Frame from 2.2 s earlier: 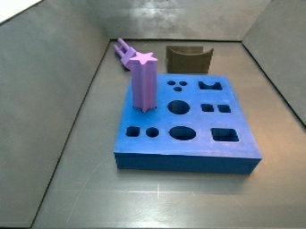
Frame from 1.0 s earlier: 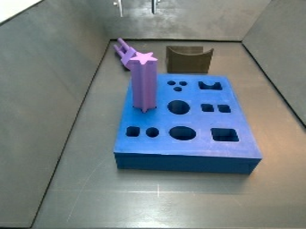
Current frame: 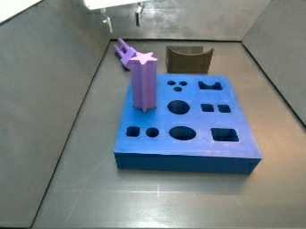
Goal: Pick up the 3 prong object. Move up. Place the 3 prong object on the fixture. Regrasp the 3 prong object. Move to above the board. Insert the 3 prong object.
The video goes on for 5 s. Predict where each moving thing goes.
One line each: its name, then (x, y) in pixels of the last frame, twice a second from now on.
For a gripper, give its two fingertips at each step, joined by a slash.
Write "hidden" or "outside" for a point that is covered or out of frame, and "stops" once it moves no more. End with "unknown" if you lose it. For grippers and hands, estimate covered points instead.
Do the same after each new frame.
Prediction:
purple three-prong object: (128, 55) (128, 55) (128, 55) (128, 55) (128, 55) (131, 55) (131, 54) (131, 50) (132, 38) (132, 26) (133, 14)
gripper: (138, 27)/(114, 32) (134, 40)/(110, 44) (129, 48)/(105, 52) (130, 47)/(107, 51) (136, 49)/(114, 54) (130, 50)/(120, 52) (130, 50)/(120, 52) (130, 46)/(120, 48) (130, 35)/(119, 36) (130, 23)/(119, 25) (128, 7)/(117, 9)

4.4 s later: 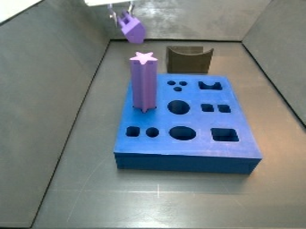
purple three-prong object: (132, 28) (133, 16) (134, 4) (140, 0) hidden hidden (185, 0) (192, 1) (196, 10) (196, 29) (193, 44)
gripper: (130, 26)/(119, 28) (129, 11)/(117, 13) outside outside outside outside outside/(168, 0) (197, 4)/(183, 3) (196, 29)/(182, 28) (194, 54)/(182, 53) (194, 60)/(182, 59)

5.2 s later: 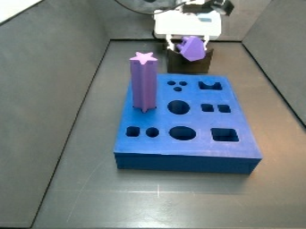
gripper: (201, 60)/(175, 59) (205, 43)/(178, 42) (210, 24)/(181, 23) (222, 0)/outside outside outside outside outside outside outside outside

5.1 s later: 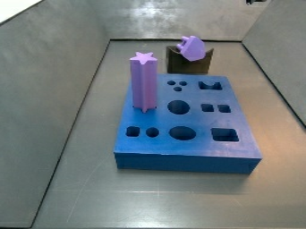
purple three-prong object: (192, 48) (192, 48) (192, 48) (192, 48) (192, 48) (192, 48) (192, 48) (192, 48) (191, 44) (195, 24) (198, 6)
gripper: outside outside outside outside outside (203, 16)/(170, 15) (203, 36)/(171, 35) (202, 52)/(172, 52) (195, 52)/(182, 52) (199, 32)/(185, 32) (205, 8)/(190, 9)

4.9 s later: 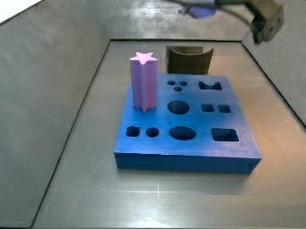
purple three-prong object: (198, 6) hidden hidden hidden hidden (153, 1) (153, 2) (157, 2) (165, 4) (171, 5) (176, 6)
gripper: (204, 13)/(189, 13) outside outside outside outside outside outside outside outside outside outside

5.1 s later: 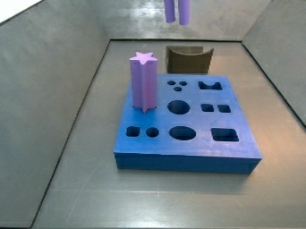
purple three-prong object: (177, 6) (176, 9) (170, 12) (170, 16) (169, 22) (169, 28) (168, 36) (171, 44) (171, 50) (173, 51) (173, 52)
gripper: outside outside outside outside (174, 1)/outside (174, 21)/(159, 18) (173, 33)/(159, 29) (175, 44)/(162, 39) (172, 51)/(162, 46) (173, 52)/(162, 46) (175, 52)/(164, 47)

